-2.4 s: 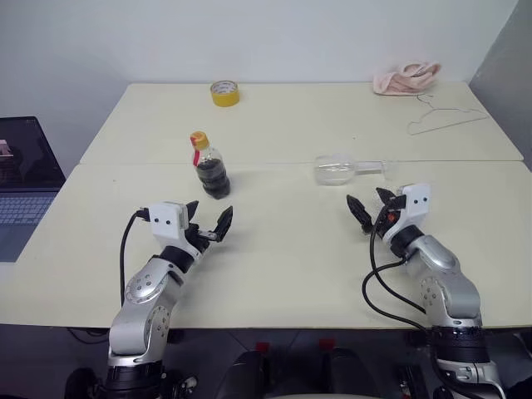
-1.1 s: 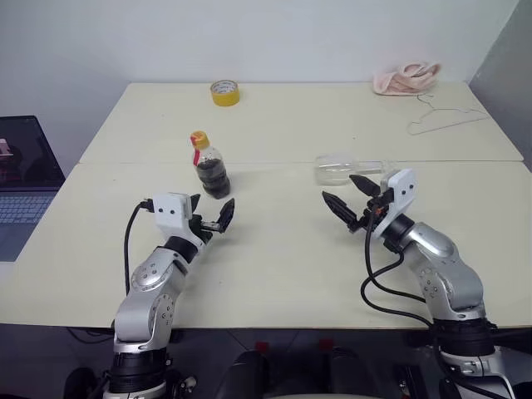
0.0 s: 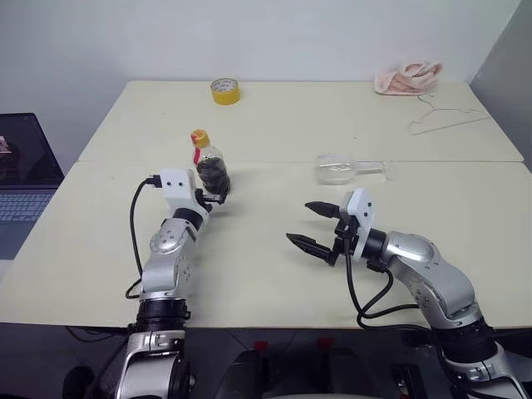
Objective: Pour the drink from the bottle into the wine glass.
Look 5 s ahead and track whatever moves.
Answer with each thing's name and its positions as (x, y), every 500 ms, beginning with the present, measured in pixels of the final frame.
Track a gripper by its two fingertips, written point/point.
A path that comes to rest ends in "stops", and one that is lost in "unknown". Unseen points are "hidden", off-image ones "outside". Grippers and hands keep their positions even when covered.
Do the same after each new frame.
plastic bottle of dark drink: (211, 169) (211, 167) (208, 168) (204, 175) (203, 176) (204, 176) (216, 192) (242, 206) (259, 213) (261, 214) (262, 214)
yellow bottle cap: (199, 138) (199, 137) (195, 137) (190, 144) (188, 145) (189, 145) (204, 162) (235, 176) (254, 182) (256, 183) (259, 183)
left gripper: (192, 173)/(228, 178) (194, 161)/(227, 164) (196, 161)/(224, 163) (193, 169)/(221, 170) (192, 170)/(220, 171) (193, 170)/(221, 173) (205, 185)/(232, 190) (231, 198)/(256, 206) (249, 204)/(273, 215) (251, 207)/(275, 217) (252, 207)/(276, 218)
right gripper: (286, 234)/(304, 204) (286, 231)/(306, 202) (291, 221)/(305, 202) (295, 214)/(308, 197) (293, 216)/(312, 192) (291, 216)/(312, 188) (287, 199)/(309, 169) (262, 189)/(284, 156) (237, 190)/(258, 160) (236, 184)/(255, 162) (238, 182)/(249, 168)

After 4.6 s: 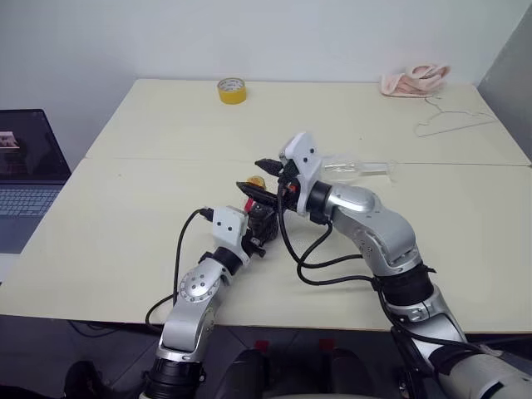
yellow bottle cap: (256, 184) (259, 183) (270, 186) (263, 186) stops
left gripper: (251, 207)/(275, 218) (253, 207)/(277, 218) (262, 211)/(285, 224) (256, 209)/(279, 222) stops
right gripper: (236, 183)/(254, 162) (239, 182)/(248, 170) (254, 194)/(254, 178) (246, 182)/(248, 155) (242, 184)/(248, 155) (240, 183)/(251, 163) (240, 183)/(249, 171) (244, 189)/(250, 175) (244, 198)/(242, 178) (238, 198)/(240, 158) (252, 169)/(276, 140)

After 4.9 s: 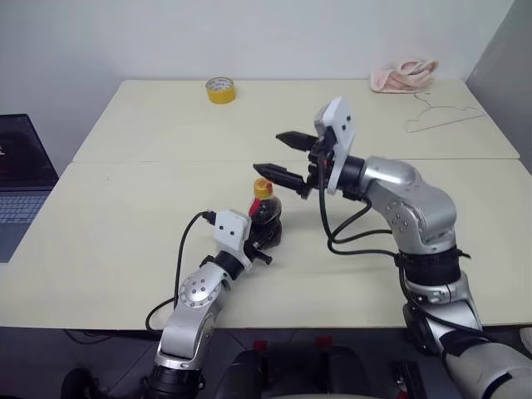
right gripper: (254, 165)/(276, 136) (247, 181)/(275, 157) (239, 184)/(268, 161) (239, 182)/(268, 161) (250, 187)/(278, 164) (259, 192)/(286, 166) (253, 199)/(278, 174) (237, 191)/(265, 170) (240, 188)/(268, 167) (243, 185)/(272, 164) (247, 184)/(275, 162)

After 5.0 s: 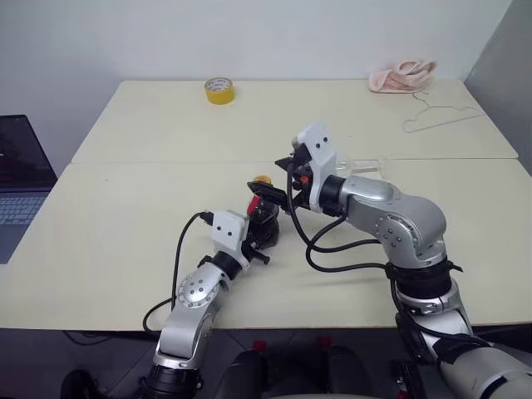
plastic bottle of dark drink: (263, 217) (263, 217) (264, 217) (264, 217) (258, 217) (258, 217) (208, 194) (194, 190) (190, 191) (186, 192) (183, 193)
yellow bottle cap: (262, 185) (263, 184) (265, 185) (267, 185) (261, 168) (287, 153) (389, 197) (401, 205) stops
left gripper: (253, 211)/(277, 222) (253, 211)/(277, 222) (254, 211)/(278, 222) (254, 212)/(278, 223) (249, 212)/(273, 224) (249, 212)/(273, 224) (194, 190)/(221, 198) (180, 187)/(208, 193) (172, 187)/(205, 193) (164, 187)/(202, 193) (159, 187)/(200, 194)
right gripper: (247, 184)/(275, 162) (251, 183)/(268, 168) (254, 184)/(264, 172) (257, 185)/(264, 172) (252, 172)/(256, 157) (278, 153)/(286, 142) (379, 195)/(387, 190) (382, 201)/(409, 195) stops

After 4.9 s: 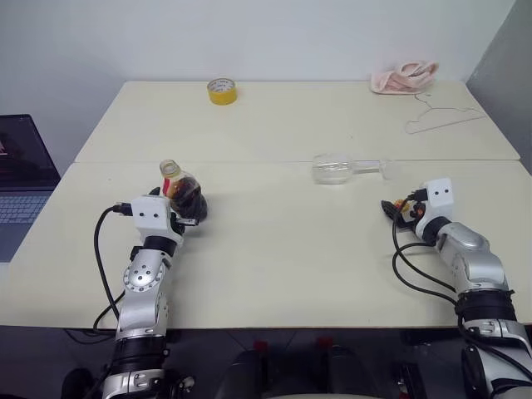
clear wine glass: (347, 168) (347, 168) (347, 168) (347, 168) (347, 168) (347, 169) (347, 169) (347, 169) (348, 168) (347, 164) (340, 144)
left gripper: (159, 187)/(200, 194) (159, 188)/(200, 195) (159, 188)/(200, 195) (159, 187)/(200, 196) (159, 201)/(200, 205) (195, 219)/(230, 230) (229, 219)/(259, 239) (243, 210)/(271, 236) (239, 212)/(268, 236) (237, 211)/(267, 234) (236, 210)/(267, 232)
right gripper: (382, 200)/(412, 194) (382, 200)/(412, 193) (381, 199)/(412, 193) (381, 199)/(412, 193) (381, 199)/(412, 193) (381, 200)/(412, 193) (376, 190)/(402, 172) (367, 180)/(384, 145) (359, 182)/(368, 157) (359, 172)/(363, 161) (348, 162)/(353, 155)

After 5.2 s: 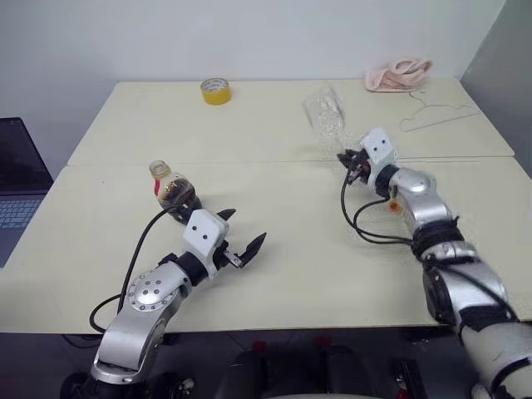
plastic bottle of dark drink: (177, 194) (178, 193) (182, 192) (189, 190) stops
yellow bottle cap: (396, 204) (397, 204) (401, 205) (405, 208) stops
clear wine glass: (332, 129) (277, 178) (269, 195) (293, 196) (303, 193) stops
left gripper: (236, 209)/(267, 232) (237, 207)/(267, 229) (237, 208)/(267, 230) (238, 207)/(268, 231) (238, 205)/(268, 229) (237, 204)/(267, 229) (229, 204)/(260, 226) (197, 220)/(232, 236) (162, 216)/(201, 226) (164, 203)/(199, 215) (172, 190)/(205, 207)
right gripper: (338, 155)/(345, 150) (278, 206)/(286, 201) (274, 219)/(282, 214) (287, 219)/(295, 214) (296, 216)/(303, 211) (298, 226)/(319, 204) (332, 243)/(349, 218) (391, 206)/(404, 170) (370, 196)/(374, 149) stops

